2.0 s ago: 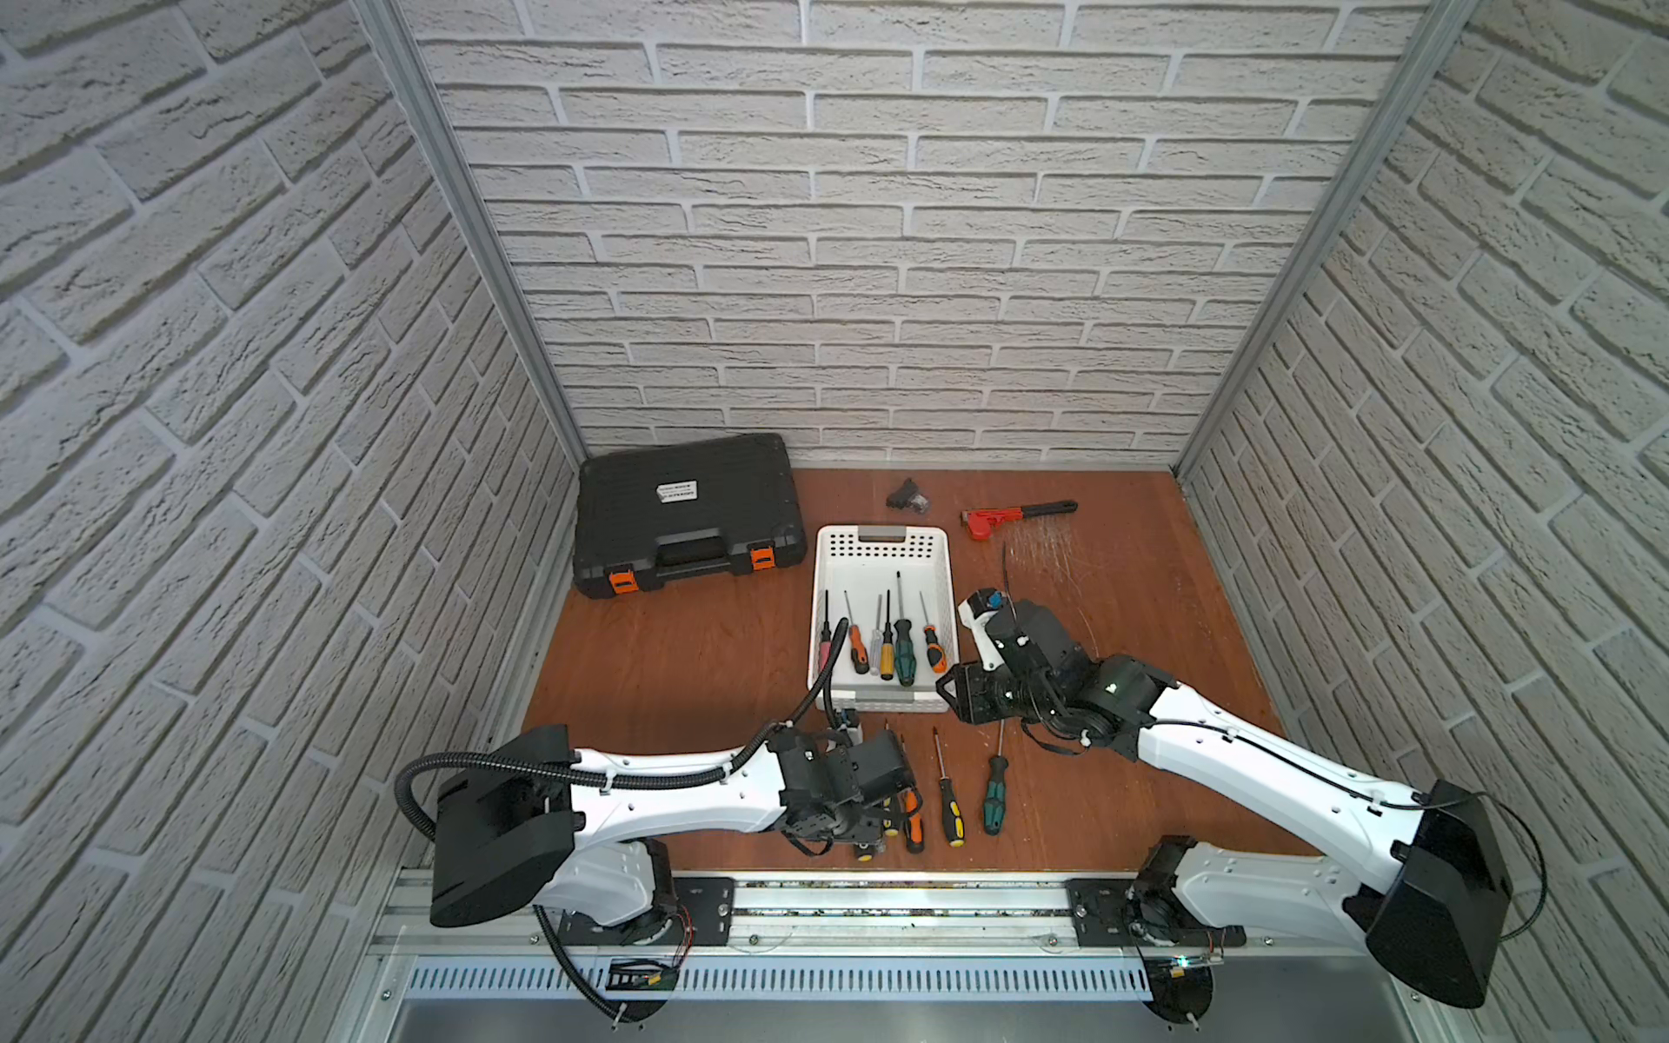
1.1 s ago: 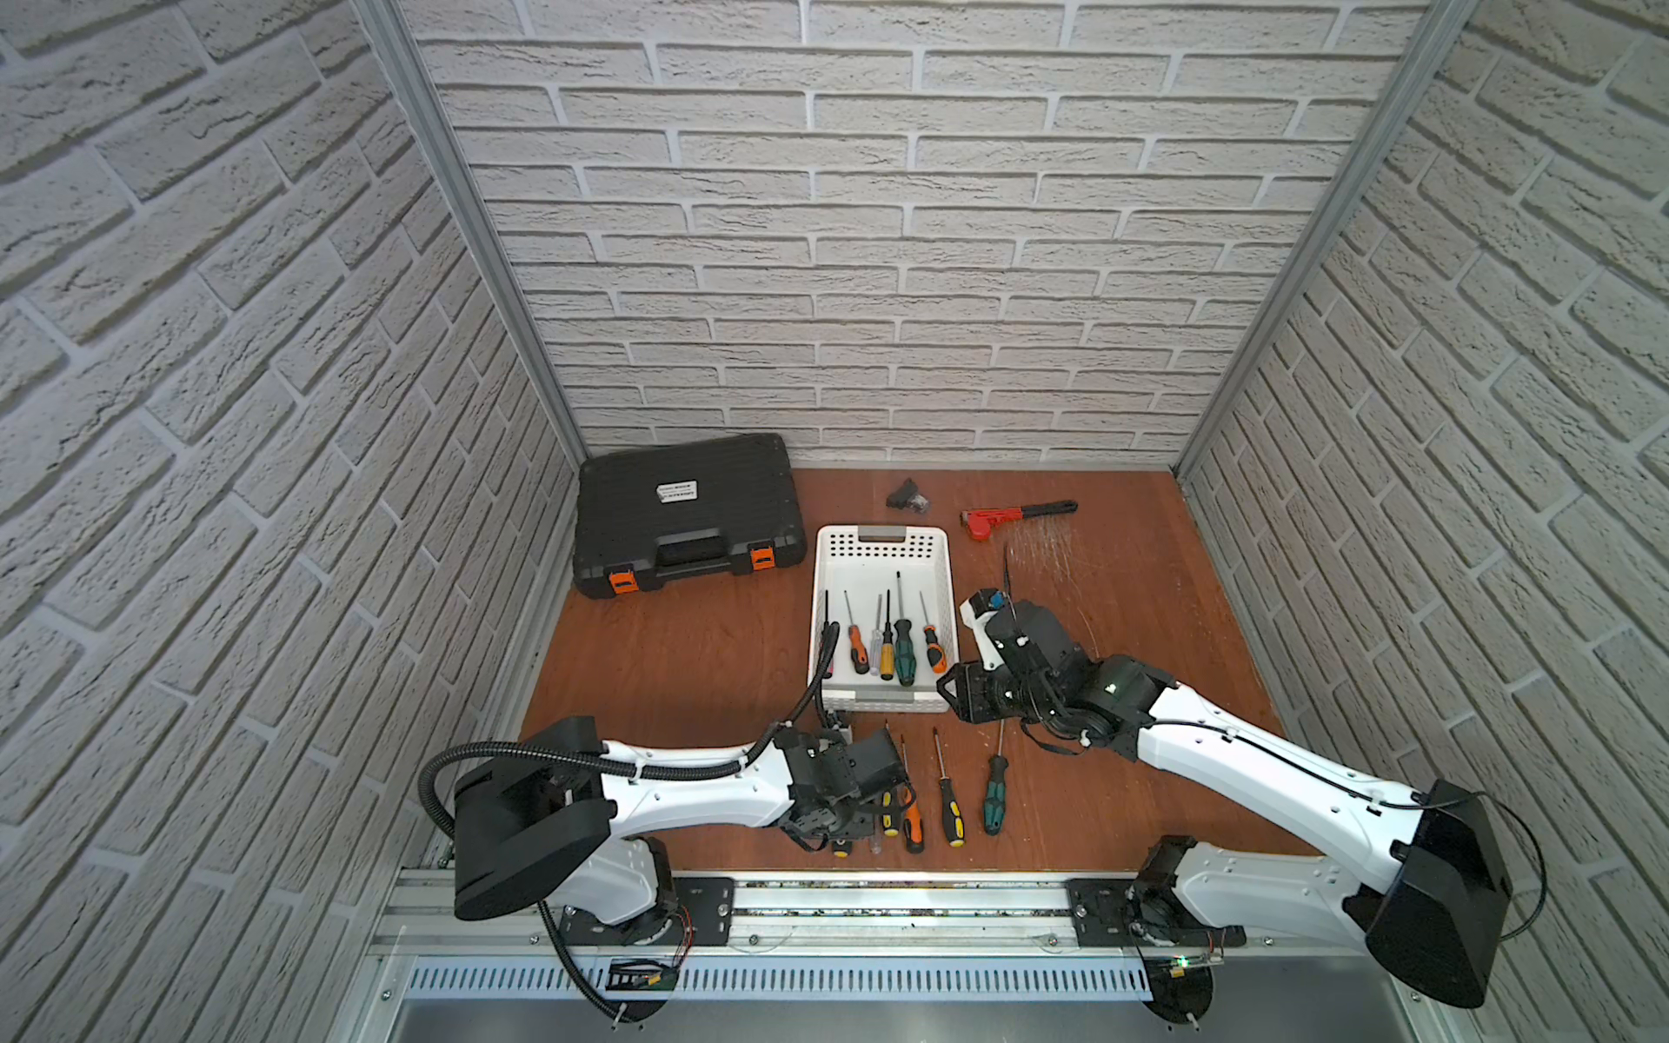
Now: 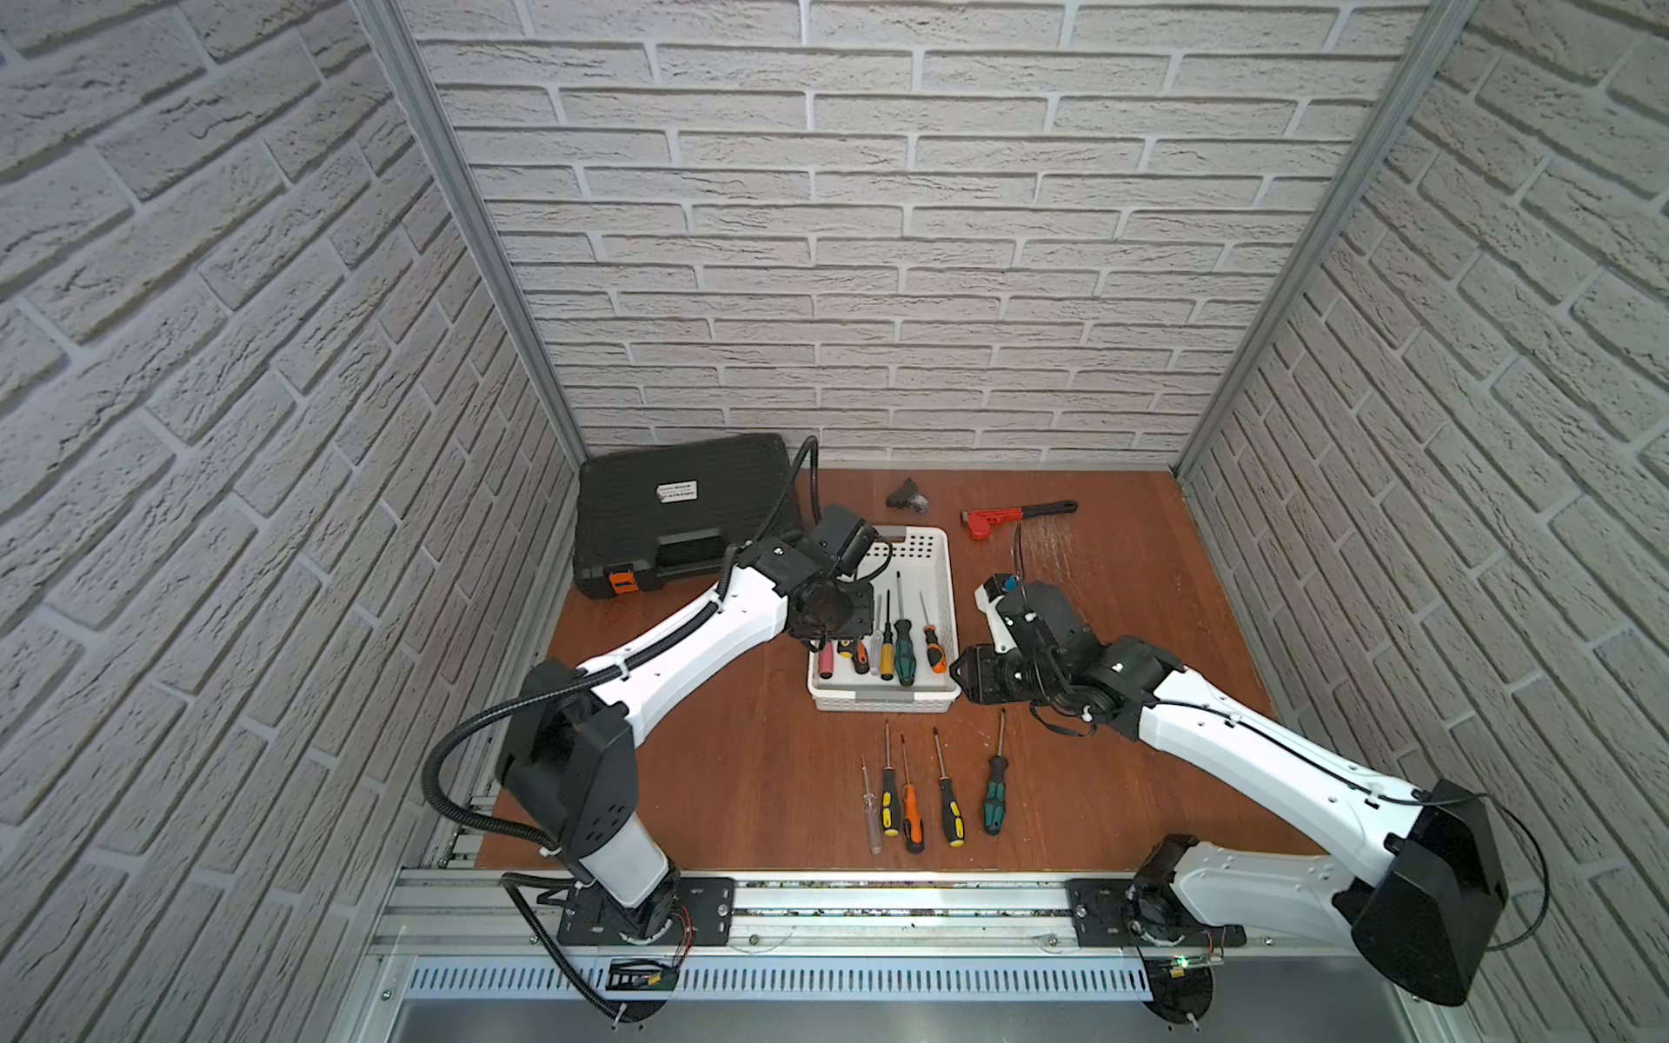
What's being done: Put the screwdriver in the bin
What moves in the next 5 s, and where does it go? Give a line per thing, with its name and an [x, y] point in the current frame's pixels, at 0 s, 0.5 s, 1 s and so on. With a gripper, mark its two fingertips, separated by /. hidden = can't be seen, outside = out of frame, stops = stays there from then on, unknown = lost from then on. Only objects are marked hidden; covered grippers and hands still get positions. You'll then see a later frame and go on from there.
dark-handled screwdriver with yellow end: [848, 615] [868, 631] stops
green and black screwdriver: [996, 782] [996, 782] [996, 782] [996, 782] [996, 782] [996, 782] [996, 782] [996, 782] [959, 731] [912, 667] [862, 628]
robot's left gripper: [845, 625]/[861, 623] [869, 646]/[884, 643] [875, 661]/[889, 658] [867, 663]/[893, 659] [853, 629]/[882, 625] [770, 680]/[805, 672] [747, 691]/[783, 680] [730, 694]/[766, 682] [728, 695]/[763, 682] [727, 679]/[765, 663] [716, 688]/[754, 669]
robot's right gripper: [951, 668]/[978, 666] [983, 693]/[1013, 692] [990, 729]/[1022, 731] [991, 737]/[1021, 740] [992, 728]/[1024, 731] [987, 778]/[1027, 781] [983, 786]/[1013, 789] [982, 785]/[998, 787] [1010, 764]/[1027, 769] [958, 682]/[974, 684] [841, 630]/[854, 632]

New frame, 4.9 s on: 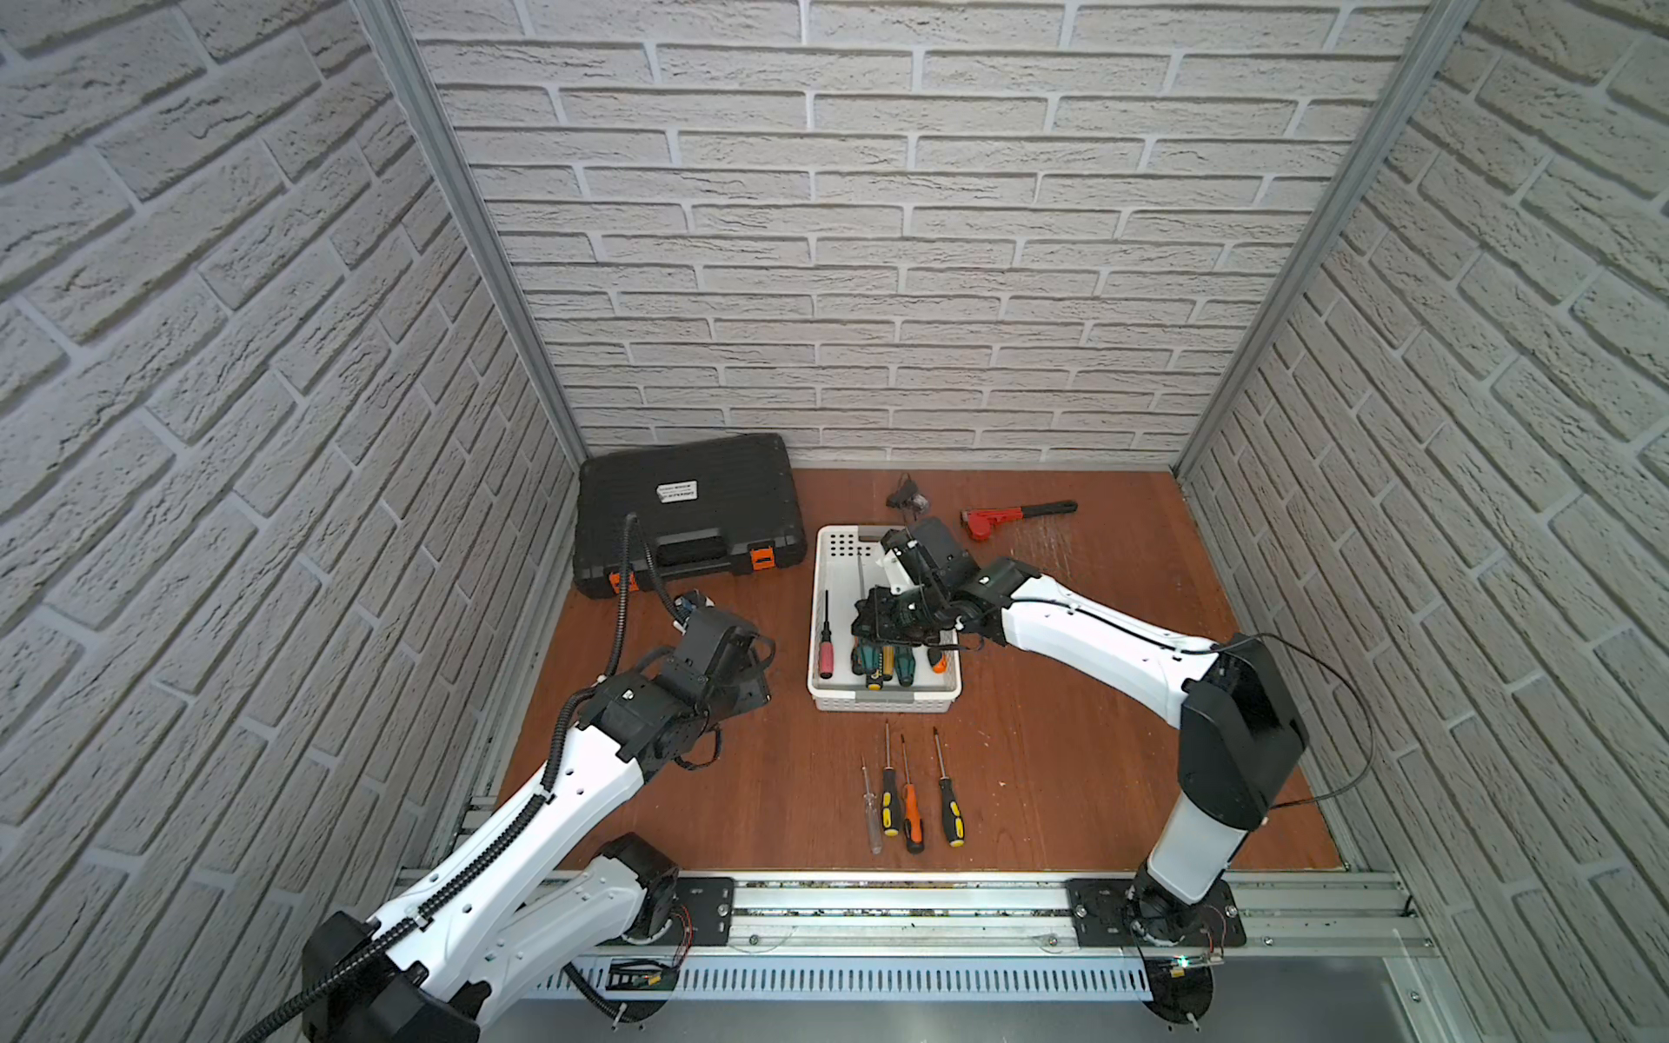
thin clear screwdriver: [871, 811] [871, 811] [871, 811] [871, 811] [871, 811] [871, 811] [871, 811] [871, 811] [871, 811] [838, 817] [788, 751]
robot's left gripper: [718, 687]/[757, 668] [707, 690]/[746, 671] [706, 690]/[745, 670] [702, 692]/[741, 673] [733, 701]/[770, 685] [798, 763]/[835, 756] [847, 783]/[881, 778] [852, 800]/[881, 795] [853, 809]/[871, 806] [845, 811]/[851, 809] [756, 766]/[762, 762]
robot's right gripper: [852, 626]/[865, 627] [833, 643]/[846, 645] [830, 645]/[843, 648] [824, 640]/[843, 643] [837, 584]/[856, 586] [910, 657]/[932, 655] [948, 676]/[970, 673] [935, 682]/[956, 679] [935, 682]/[956, 679] [932, 686]/[952, 683] [909, 665]/[929, 662]

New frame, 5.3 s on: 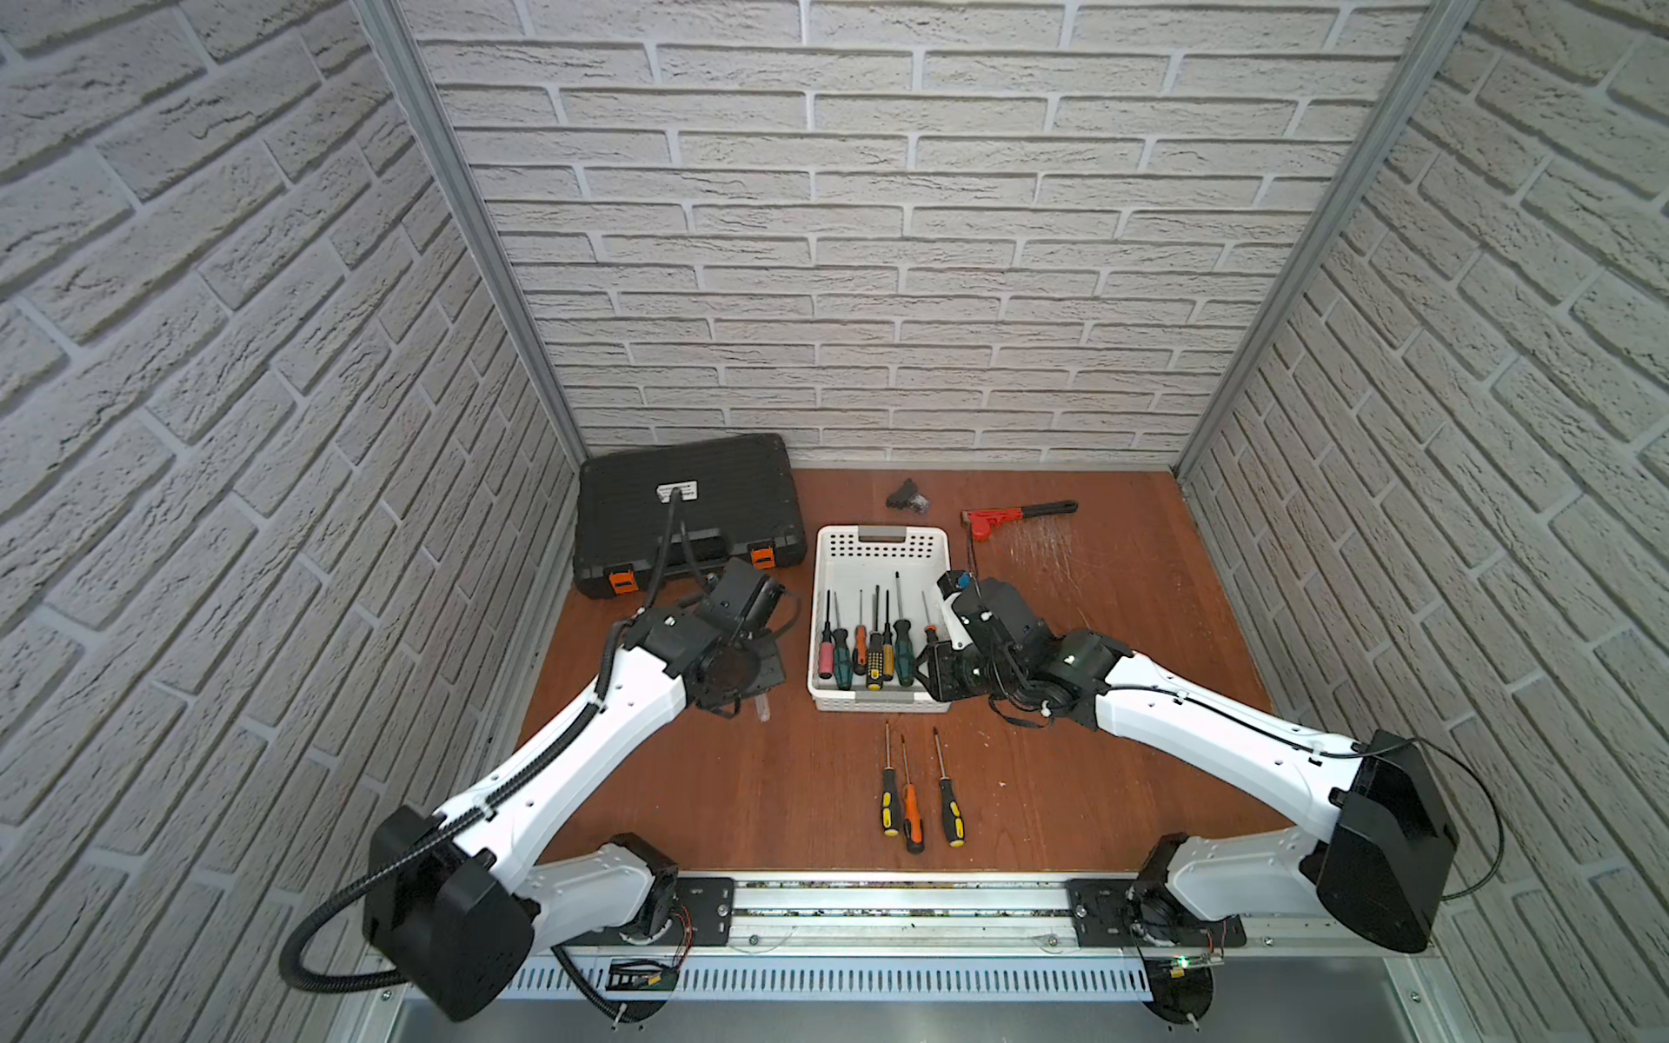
thin clear screwdriver: [759, 681] [832, 621] [857, 633] [861, 640] hidden hidden [858, 647] stops
black and yellow screwdriver: [947, 793] [947, 793] [947, 793] [947, 793] [947, 793] [947, 793] [947, 793] [947, 793] [948, 793] [995, 793] [1002, 699]
robot's left gripper: [756, 677]/[762, 674] [838, 633]/[844, 632] [861, 644]/[866, 644] [858, 646]/[874, 645] [858, 627]/[877, 624] [848, 663]/[878, 660] [807, 661]/[840, 657] [793, 662]/[826, 657] [786, 659]/[819, 653] [775, 634]/[809, 629] [786, 626]/[820, 621]
robot's right gripper: [911, 665]/[931, 662] [931, 671]/[951, 668] [935, 674]/[955, 671] [936, 676]/[956, 674] [937, 677]/[957, 675] [961, 741]/[986, 737] [942, 814]/[980, 805] [932, 821]/[962, 814] [937, 815]/[953, 812] [986, 823]/[1002, 822] [1012, 724]/[1028, 726]

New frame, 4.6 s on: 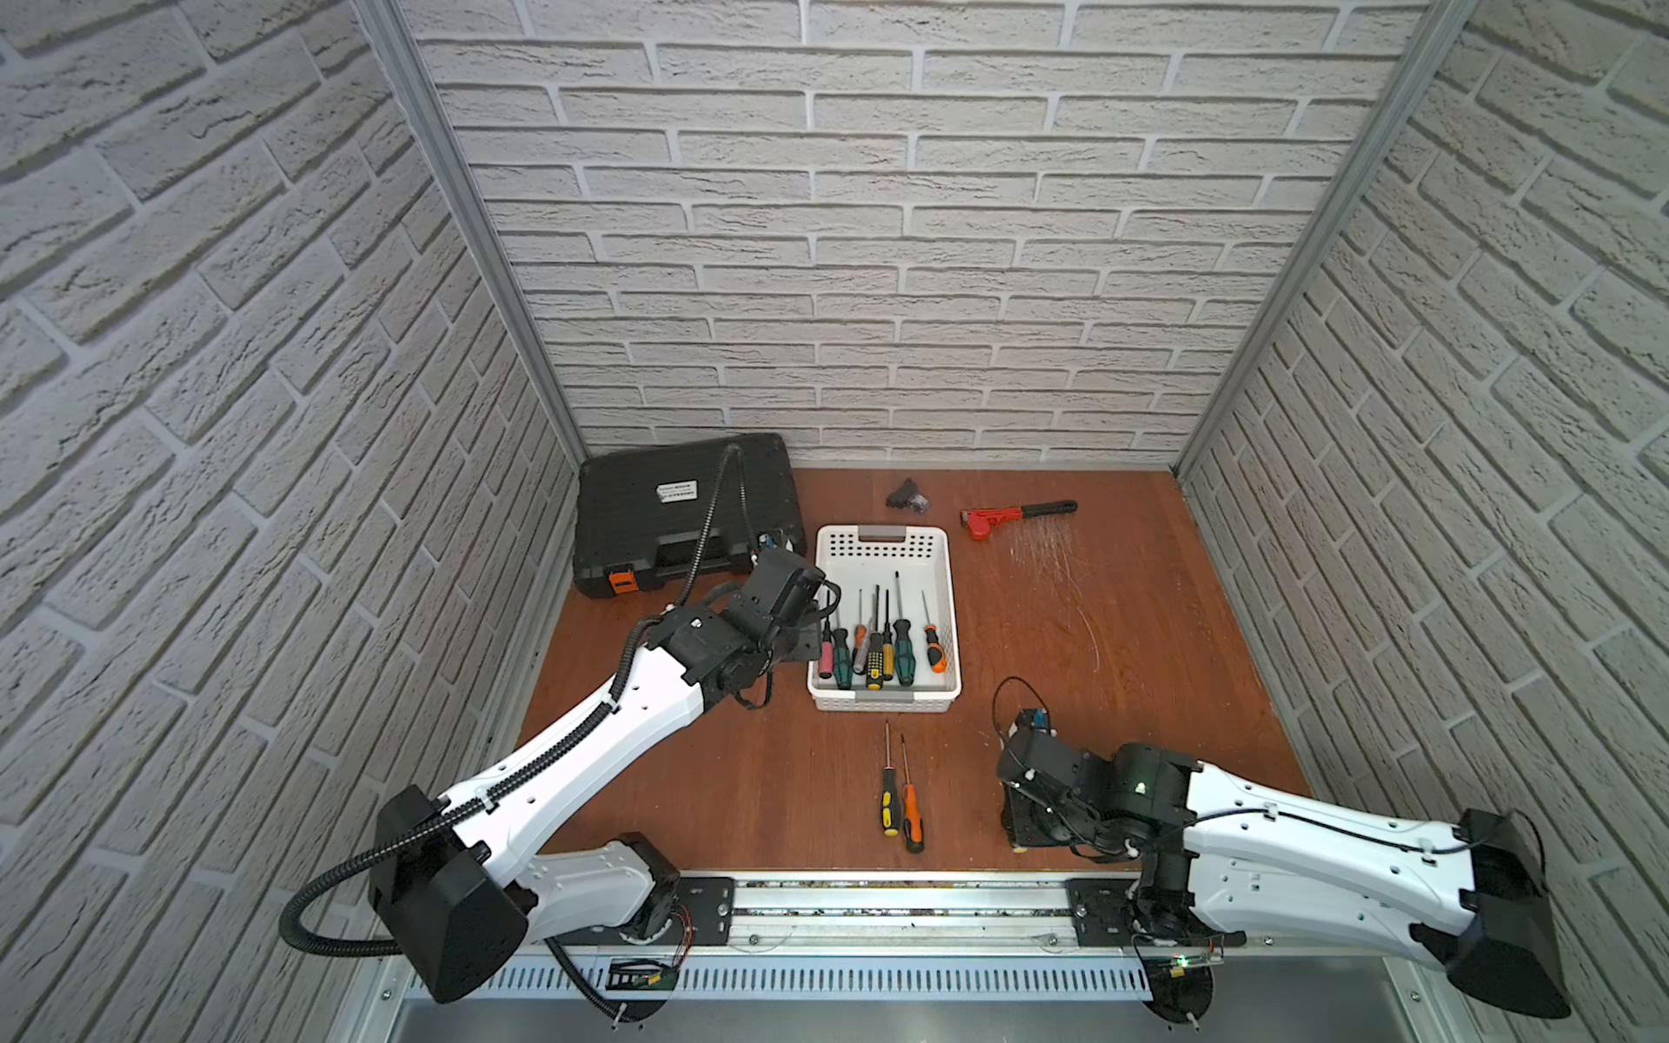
black and yellow screwdriver: [1012, 793] [999, 665] [909, 633] [894, 635] stops
robot's left gripper: [779, 625]/[813, 620] [784, 628]/[818, 623] [766, 644]/[801, 637] [741, 659]/[776, 649] [739, 659]/[774, 648] [738, 662]/[772, 651] [751, 672]/[784, 662] [828, 752]/[859, 751] [870, 807]/[901, 807] stops
robot's right gripper: [1005, 816]/[1021, 815] [987, 684]/[1002, 686] [889, 628]/[902, 629] [881, 642]/[893, 644] [884, 650]/[896, 651] [883, 658]/[901, 660] [887, 624]/[907, 625] [926, 645]/[945, 645] [945, 654]/[964, 653] stops

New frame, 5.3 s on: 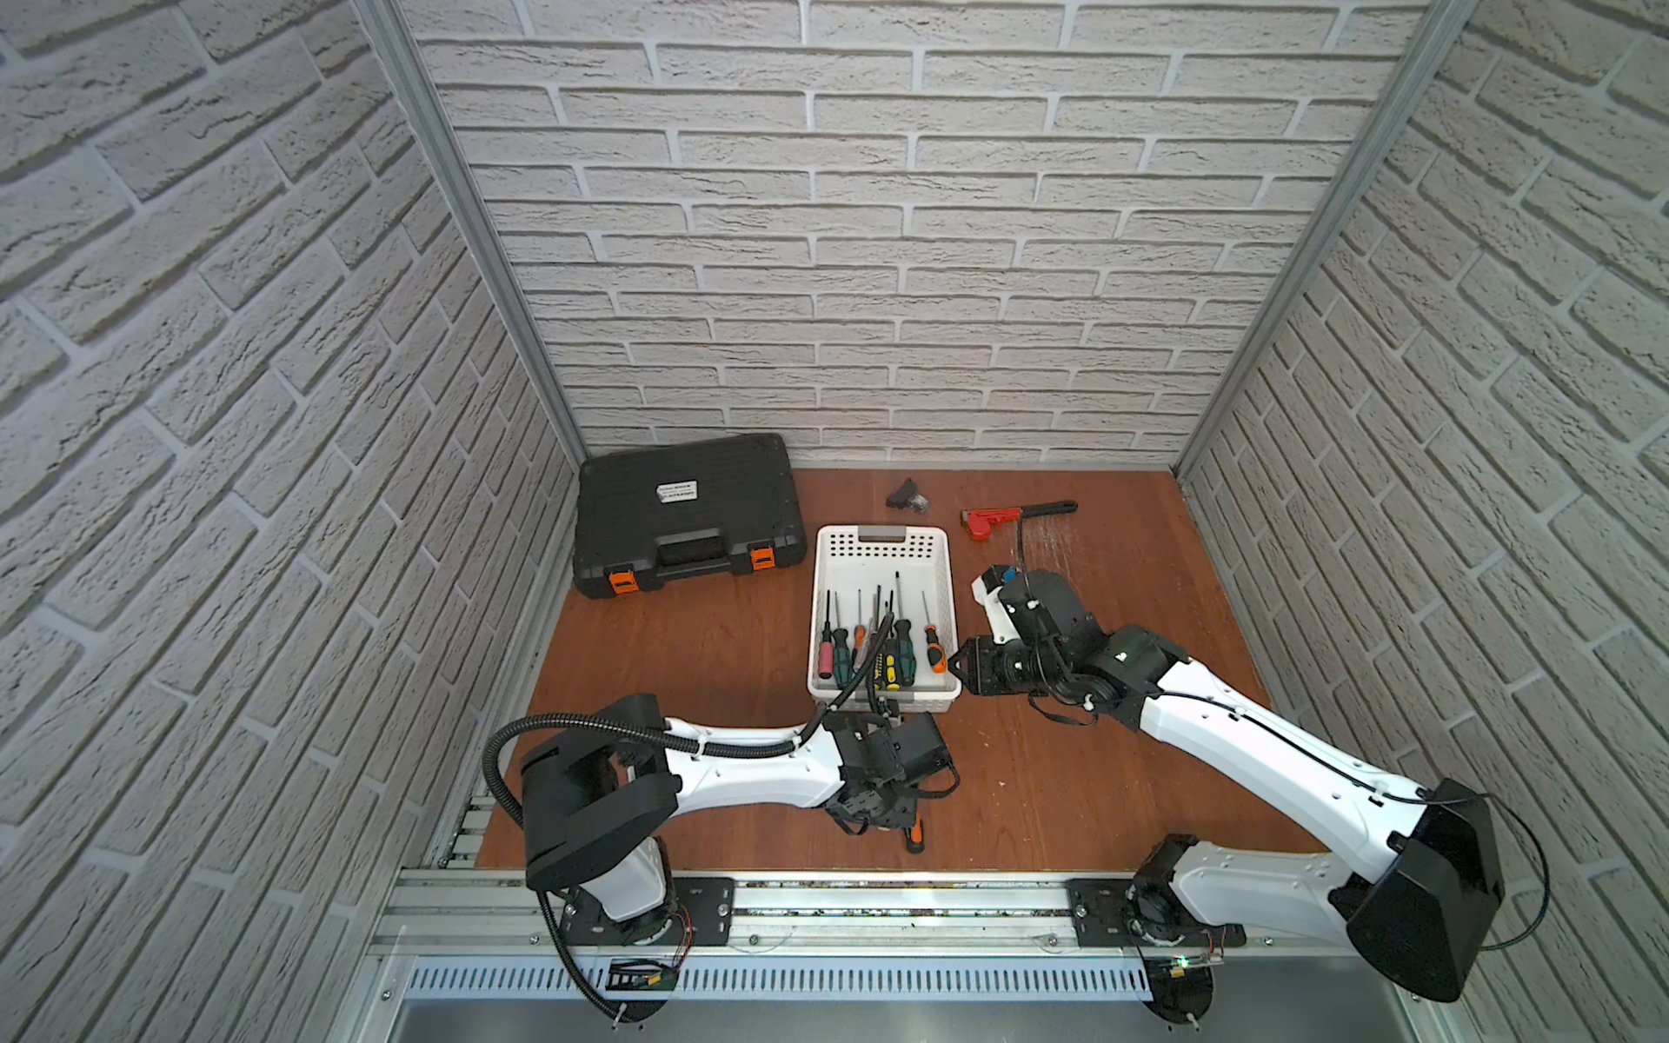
black and yellow screwdriver: [889, 787] hidden hidden hidden [854, 632] stops
robot's left gripper: [880, 807]/[895, 807] [845, 808]/[862, 807] [762, 742]/[778, 737] [826, 639]/[841, 638] [848, 648]/[862, 647] [847, 665]/[861, 663] [847, 663]/[867, 660] [835, 645]/[859, 641] [763, 689]/[793, 680] [747, 700]/[778, 690] [736, 704]/[768, 693]
robot's right gripper: [948, 662]/[966, 661] [945, 657]/[962, 657] [933, 650]/[950, 650] [928, 650]/[945, 649] [915, 652]/[933, 651] [914, 651]/[931, 650] [911, 654]/[929, 652] [911, 662]/[929, 659] [925, 771]/[951, 760] [892, 820]/[921, 809] [889, 822]/[914, 813]

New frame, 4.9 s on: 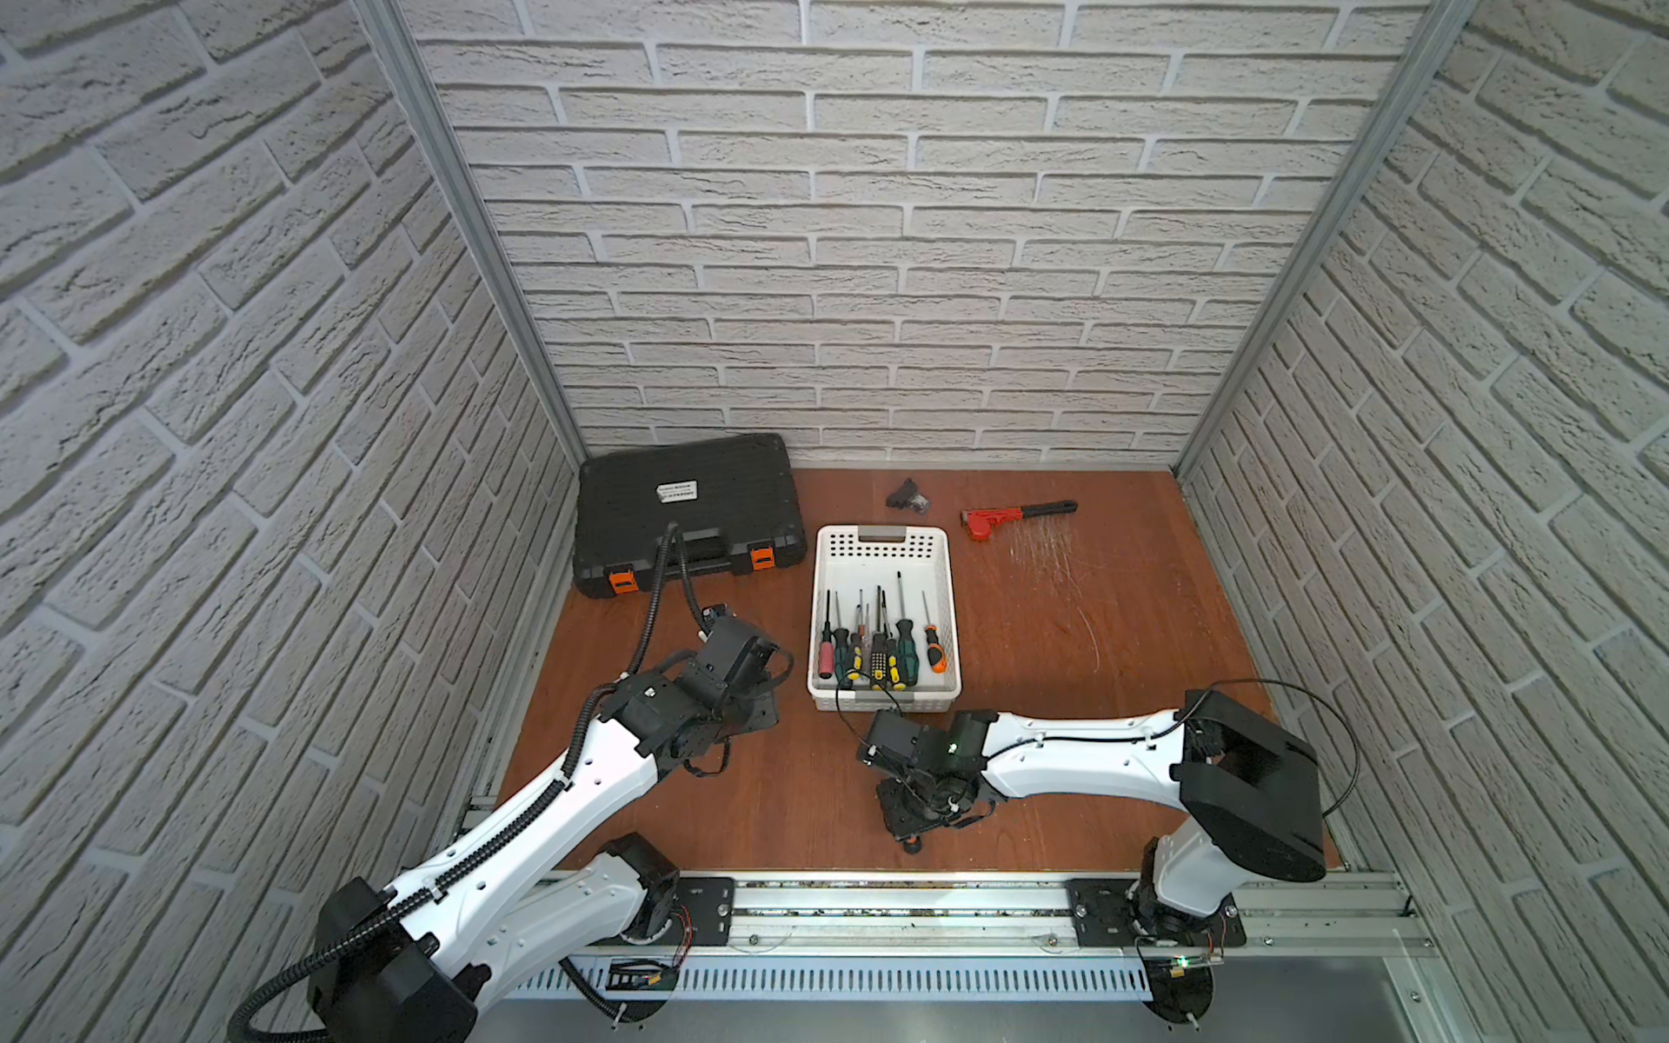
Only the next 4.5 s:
orange screwdriver: [902, 801] [900, 803] [955, 811] [923, 686] [912, 632] [909, 637] [914, 641] stops
robot's left gripper: [737, 704]/[768, 693] [740, 699]/[771, 689] [746, 680]/[777, 669] [742, 668]/[773, 656] [734, 675]/[764, 662] [725, 685]/[756, 672] [721, 685]/[752, 671] [717, 682]/[749, 668] [709, 673]/[751, 656] [726, 638]/[790, 617]
robot's right gripper: [888, 822]/[914, 813] [900, 821]/[914, 817] [955, 826]/[967, 818] [916, 696]/[929, 693] [905, 641]/[917, 641] [909, 638]/[920, 637] [917, 646]/[928, 645] [918, 654]/[929, 654] [912, 652]/[931, 651] [923, 589]/[951, 586]

